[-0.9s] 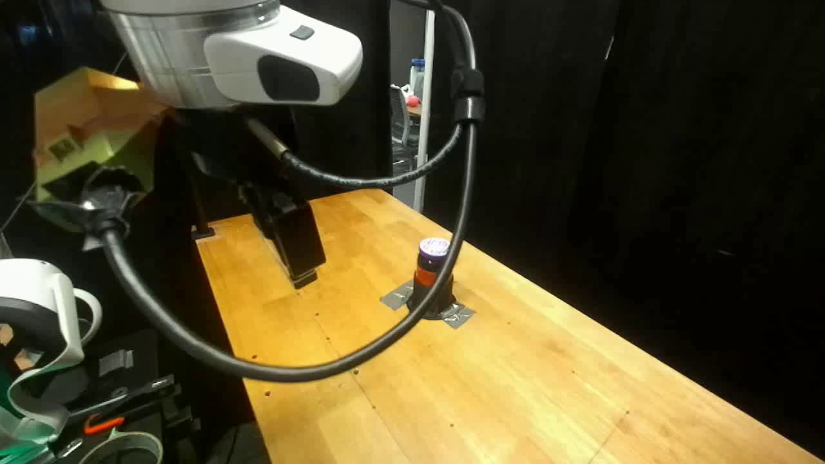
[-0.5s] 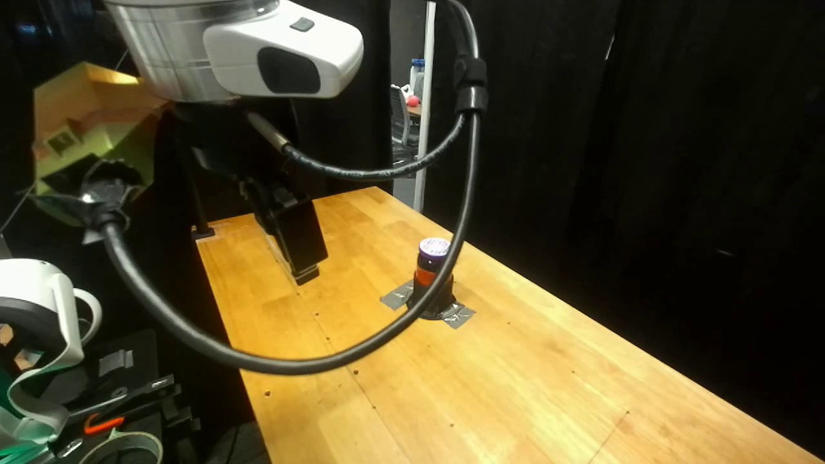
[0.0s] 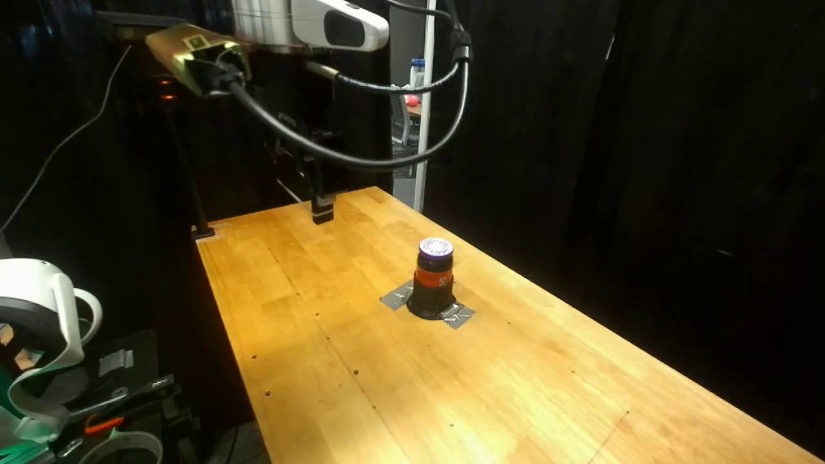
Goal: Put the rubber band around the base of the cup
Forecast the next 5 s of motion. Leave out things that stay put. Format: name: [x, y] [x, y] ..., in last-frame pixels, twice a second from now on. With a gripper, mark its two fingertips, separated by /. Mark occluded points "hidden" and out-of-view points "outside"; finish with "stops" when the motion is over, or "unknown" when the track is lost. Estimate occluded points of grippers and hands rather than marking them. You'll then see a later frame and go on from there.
thin white rubber band: [302, 196] [351, 181] [406, 198] [434, 223] [447, 231] [444, 240] [440, 250] [448, 249] [444, 251] [436, 255] [431, 258]
gripper: [324, 223]/[291, 191] [369, 198]/[338, 179] [423, 218]/[392, 200] [450, 243]/[419, 224] [462, 250]/[430, 232] [461, 269]/[430, 248] [450, 274]/[420, 249] [461, 271]/[431, 247] [457, 276]/[428, 252] [450, 275]/[420, 249] [435, 287]/[407, 258]

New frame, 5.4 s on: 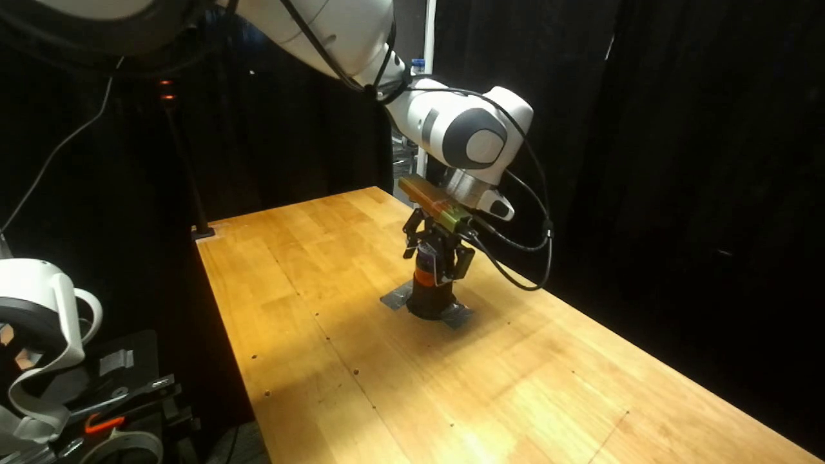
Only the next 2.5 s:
gripper: [435, 289]/[407, 260] [428, 289]/[401, 260] [420, 293]/[400, 273] [414, 292]/[411, 288] [420, 270]/[417, 267] [413, 258]/[410, 256]

